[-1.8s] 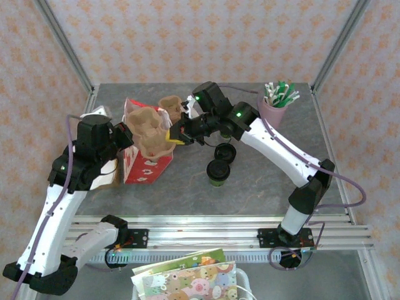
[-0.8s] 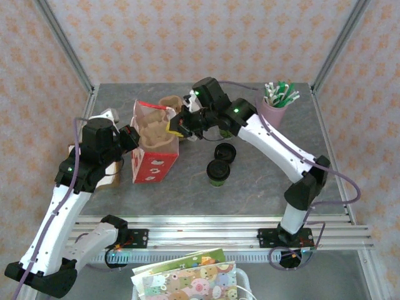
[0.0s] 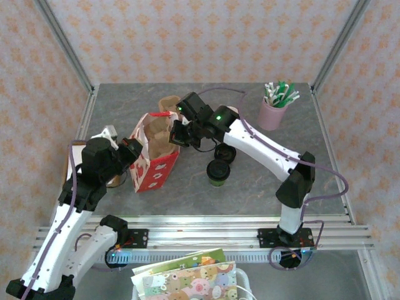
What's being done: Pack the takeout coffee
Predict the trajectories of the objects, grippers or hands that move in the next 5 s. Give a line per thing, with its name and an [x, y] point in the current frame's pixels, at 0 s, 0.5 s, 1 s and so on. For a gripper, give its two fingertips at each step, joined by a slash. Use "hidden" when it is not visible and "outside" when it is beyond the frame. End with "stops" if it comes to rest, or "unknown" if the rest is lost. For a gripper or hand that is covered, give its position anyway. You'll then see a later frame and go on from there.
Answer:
red paper bag: [154, 151] [161, 146] [162, 150] [161, 154] [159, 154] [158, 154] [157, 156] [159, 157] stops
brown pulp cup carrier: [160, 137] [160, 135] [162, 138] [160, 143] [157, 145] [156, 145] [156, 146] [157, 144] stops
robot's left gripper: [141, 142]/[141, 142] [143, 140]/[143, 140] [142, 153]/[146, 145] [127, 144]/[138, 130] [127, 142]/[139, 130] [127, 144]/[137, 134] [110, 104]/[131, 102] [117, 106]/[143, 122] [137, 127]/[154, 143] [143, 135]/[158, 152] [145, 143]/[157, 159]
robot's right gripper: [172, 142]/[172, 142] [171, 136]/[171, 136] [174, 143]/[174, 143] [170, 148]/[170, 148] [167, 153]/[167, 153] [165, 152]/[165, 152] [164, 151]/[164, 151] [167, 146]/[167, 146] [168, 145]/[168, 145] [168, 146]/[169, 146] [169, 150]/[169, 149]

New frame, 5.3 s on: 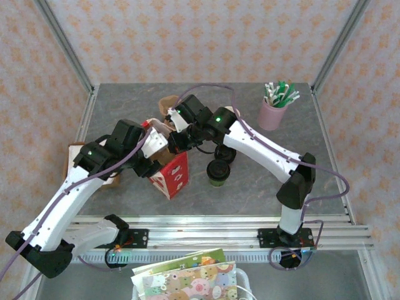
brown pulp cup carrier: [159, 147] [160, 148] [160, 151] [160, 153] [160, 154] [160, 155] [159, 157] [159, 155] stops
robot's left gripper: [147, 149]/[159, 164] [149, 149]/[161, 163] [150, 146]/[162, 158] [152, 147]/[159, 154] [154, 148]/[157, 152] [152, 149]/[154, 151] [150, 150]/[152, 151] [147, 150]/[148, 151] [149, 147]/[151, 148] [150, 146]/[151, 146] [149, 150]/[151, 151]
robot's right gripper: [169, 149]/[169, 149] [169, 149]/[169, 149] [167, 151]/[168, 151] [167, 151]/[167, 151] [168, 151]/[168, 151] [164, 145]/[171, 142] [179, 123]/[188, 121] [181, 123]/[196, 121] [175, 137]/[189, 132] [175, 138]/[181, 134] [177, 133]/[177, 133]

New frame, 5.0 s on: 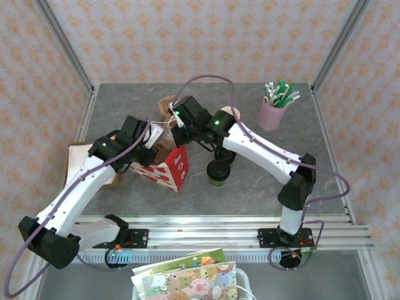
red paper bag: [160, 156] [160, 152] [159, 151] [160, 150] [161, 148] [162, 145] [163, 145] [165, 146] [165, 150] [162, 151] [160, 150]
basket of patterned paper bags: [191, 279] [191, 279] [191, 279] [192, 279] [200, 283] [224, 291] [227, 292] stops
robot's left gripper: [149, 150]/[151, 151] [150, 152]/[151, 152] [153, 154]/[155, 155] [157, 154]/[158, 155] [157, 153]/[158, 154] [156, 151]/[158, 151] [159, 143]/[160, 143] [159, 146]/[160, 147] [161, 154]/[162, 154] [159, 156]/[161, 156] [156, 159]/[157, 160]
robot's right gripper: [177, 133]/[177, 133] [175, 129]/[176, 129] [172, 130]/[173, 130] [174, 128]/[174, 128] [170, 126]/[171, 126] [170, 126]/[170, 126] [168, 125]/[169, 125] [169, 130]/[169, 130] [170, 134]/[170, 134] [173, 133]/[174, 133] [175, 132]/[176, 132]

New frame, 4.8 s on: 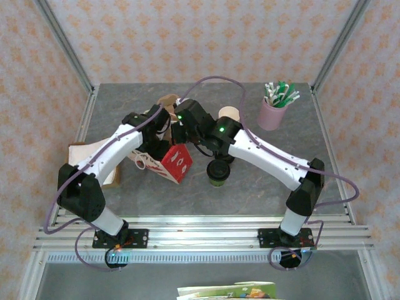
robot's left gripper: [157, 155]/[159, 156] [156, 161]/[157, 161] [155, 166]/[157, 167] [150, 165]/[163, 168] [147, 158]/[169, 162] [146, 157]/[169, 162] [146, 141]/[170, 145] [141, 139]/[166, 146] [136, 119]/[163, 128] [99, 96]/[128, 82] [108, 101]/[134, 86]
robot's right gripper: [174, 129]/[175, 129] [175, 131]/[175, 130] [176, 131]/[176, 131] [175, 130]/[175, 129] [175, 129]/[175, 129] [175, 130]/[176, 130] [175, 127]/[175, 127] [175, 128]/[175, 128] [179, 137]/[179, 137] [179, 140]/[179, 140] [180, 143]/[180, 143]

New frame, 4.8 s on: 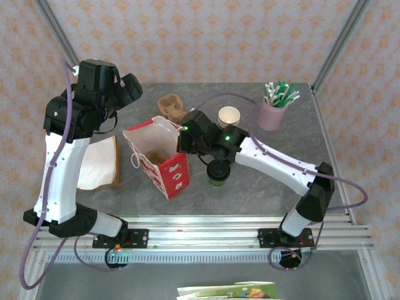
robot's left gripper: [105, 100]/[131, 85] [106, 101]/[132, 86] [101, 103]/[126, 87] [114, 102]/[137, 87] [112, 121]/[134, 104] [108, 149]/[124, 130] [117, 157]/[131, 140] [110, 148]/[126, 130] [105, 142]/[123, 124] [103, 140]/[121, 122] [93, 121]/[117, 102]
robot's right gripper: [180, 143]/[181, 143] [177, 141]/[184, 142] [174, 130]/[190, 132] [187, 97]/[206, 100] [179, 108]/[199, 104] [165, 125]/[183, 117] [162, 132]/[174, 126] [166, 132]/[170, 131] [164, 133]/[165, 133] [159, 133]/[169, 132] [164, 120]/[186, 118]

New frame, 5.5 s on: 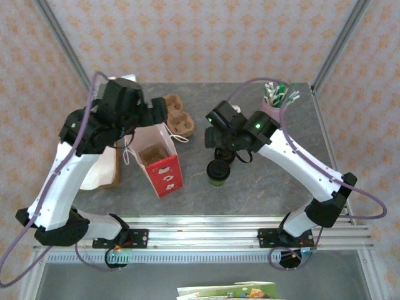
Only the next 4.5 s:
robot's left gripper: [130, 110]/[159, 105] [150, 115]/[179, 128] [139, 114]/[169, 124] [129, 116]/[160, 120] [130, 117]/[161, 120] [129, 117]/[160, 120] [130, 117]/[161, 121] [130, 118]/[160, 119] [126, 121]/[156, 119] [121, 122]/[151, 118]
robot's right gripper: [212, 139]/[235, 139] [210, 160]/[234, 157] [208, 168]/[230, 163] [209, 169]/[231, 163] [210, 170]/[229, 165] [211, 172]/[229, 167] [211, 172]/[229, 167] [212, 171]/[228, 167] [215, 171]/[230, 167] [214, 168]/[230, 164]

